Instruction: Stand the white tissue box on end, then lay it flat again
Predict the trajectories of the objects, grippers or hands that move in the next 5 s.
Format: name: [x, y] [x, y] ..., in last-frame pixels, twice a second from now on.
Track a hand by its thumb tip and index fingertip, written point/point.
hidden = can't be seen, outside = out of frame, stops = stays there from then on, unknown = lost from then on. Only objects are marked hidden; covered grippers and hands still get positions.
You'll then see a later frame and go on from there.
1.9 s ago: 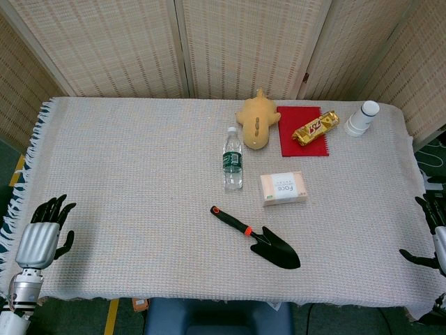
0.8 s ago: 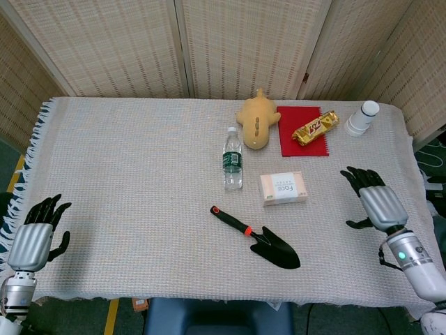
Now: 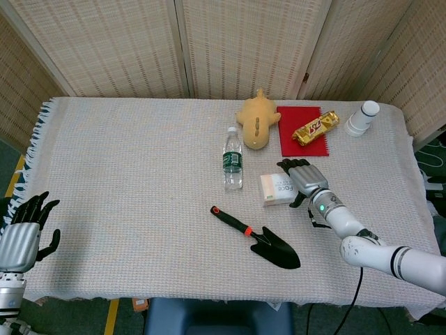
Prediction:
white tissue pack: [283, 188] [283, 189] [283, 189] [282, 191] [276, 184] [285, 173] [279, 183] [286, 184] [295, 188] [300, 190] [301, 189]
left robot hand: [57, 230]/[60, 201] [53, 228]/[54, 200] [51, 227]/[52, 199] [49, 227]/[50, 199] [50, 228]/[52, 199] [52, 228]/[52, 199] [49, 226]/[50, 198] [52, 227]/[53, 199] stops
right robot hand: [290, 206]/[277, 164] [280, 206]/[268, 167] [275, 206]/[263, 174] [272, 206]/[264, 178] [266, 195]/[263, 165] [284, 179]/[293, 149] [278, 189]/[283, 159] [286, 191]/[289, 161] [295, 197]/[297, 167] [300, 200]/[303, 169] [301, 201]/[301, 166]

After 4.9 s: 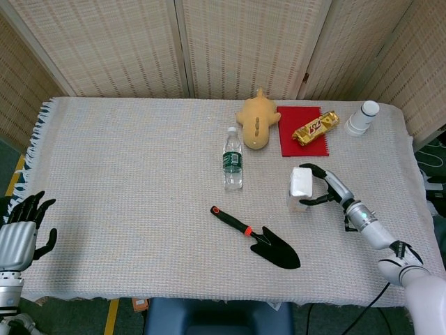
white tissue pack: [300, 189] [303, 188] [304, 189] [304, 189] [304, 189] [304, 189] [304, 190] [305, 191] [299, 186] [294, 170] [277, 177]
left robot hand: [54, 228]/[56, 200] [53, 228]/[54, 200] [51, 228]/[52, 199] [49, 228]/[49, 199] [49, 228]/[49, 199] [48, 227]/[49, 199] stops
right robot hand: [300, 201]/[299, 166] [304, 201]/[308, 166] [314, 202]/[314, 162] [312, 201]/[305, 156] [310, 202]/[300, 156] [309, 203]/[300, 159] [308, 203]/[300, 164] [308, 200]/[302, 169] [302, 195]/[299, 165] [305, 182]/[310, 151] [291, 187]/[293, 157]

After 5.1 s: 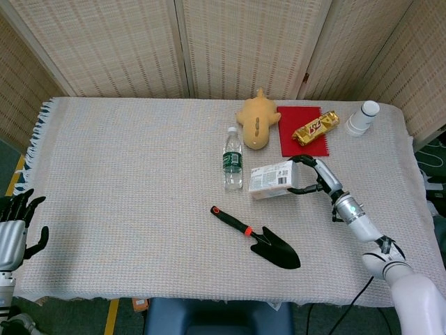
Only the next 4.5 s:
white tissue pack: [273, 180] [268, 181] [270, 186] [277, 191] [279, 193] stops
right robot hand: [287, 189]/[288, 160] [280, 191]/[279, 163] [285, 196]/[284, 169] [291, 203]/[288, 176] [293, 204]/[289, 178] [293, 203]/[289, 174] [294, 203]/[289, 169] [297, 204]/[291, 165] [308, 210]/[306, 165] [350, 229]/[359, 180]

